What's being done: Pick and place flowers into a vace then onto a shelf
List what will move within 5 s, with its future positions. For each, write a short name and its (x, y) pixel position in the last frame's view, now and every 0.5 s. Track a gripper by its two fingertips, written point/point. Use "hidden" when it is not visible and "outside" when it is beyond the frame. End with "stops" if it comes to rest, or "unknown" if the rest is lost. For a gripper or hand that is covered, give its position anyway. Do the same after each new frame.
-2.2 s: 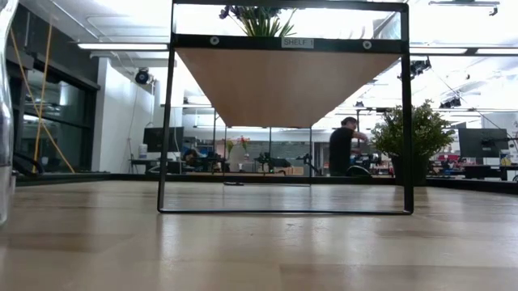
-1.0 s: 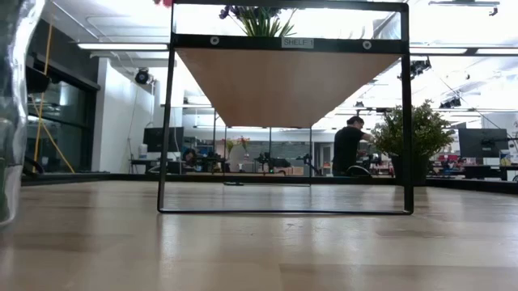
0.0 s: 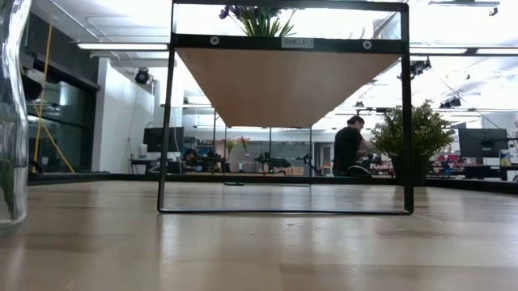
clear glass vase: (10, 113) (10, 113) (11, 113) (15, 101) (18, 36) hidden hidden hidden (274, 11) stops
red flowers with green stems: (6, 53) (7, 53) (8, 53) (24, 40) (15, 20) hidden hidden hidden (272, 8) stops
robot's left gripper: (61, 96)/outside (78, 98)/(26, 24) (87, 105)/(45, 40) (83, 79)/(58, 35) outside outside outside outside outside outside (289, 11)/outside

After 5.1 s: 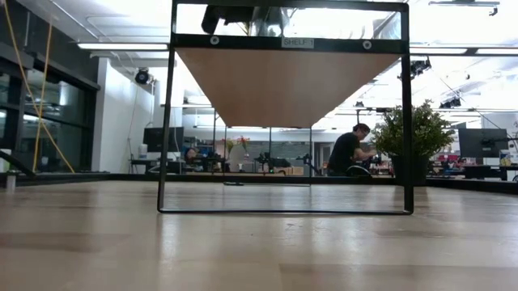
robot's left gripper: (288, 14)/outside (287, 18)/outside (282, 23)/outside (281, 25)/outside (279, 29)/outside (279, 28)/outside (274, 32)/outside (273, 30)/outside (273, 30)/outside (258, 20)/outside (248, 3)/outside

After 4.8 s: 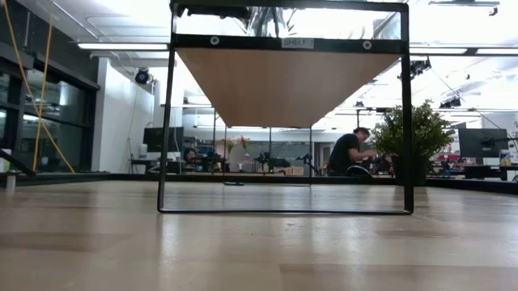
robot's left gripper: (253, 12)/outside outside outside outside outside outside outside outside outside outside (132, 17)/outside

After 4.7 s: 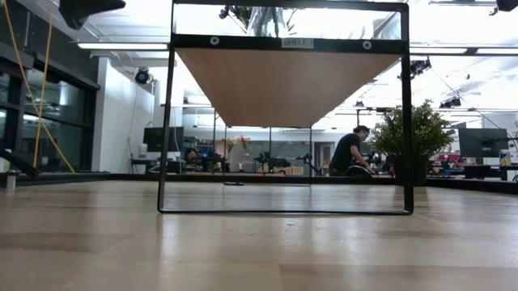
robot's left gripper: (133, 4)/outside (130, 23)/outside (130, 21)/outside (134, 27)/outside (149, 35)/outside (154, 33)/outside (152, 31)/outside (152, 31)/outside (152, 31)/outside (159, 33)/outside (145, 27)/outside
robot's right gripper: outside outside outside outside outside outside outside outside outside outside/(433, 2) outside

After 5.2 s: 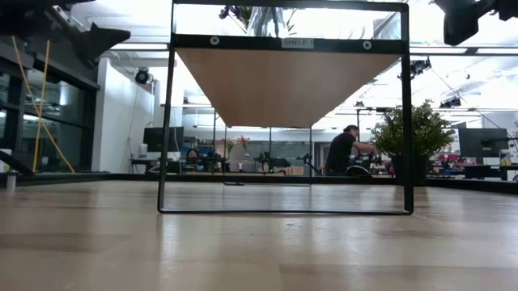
robot's left gripper: (138, 35)/outside (132, 42)/(103, 1) (136, 56)/(108, 17) (136, 55)/(109, 17) (136, 56)/(109, 18) (136, 56)/(107, 19) (139, 66)/(105, 32) stops
robot's right gripper: outside outside outside/(417, 19) outside/(412, 22) (441, 11)/(403, 45) outside/(407, 33) outside/(409, 31) outside/(409, 32) (453, 11)/(407, 47) (452, 16)/(407, 50) (452, 16)/(407, 51)

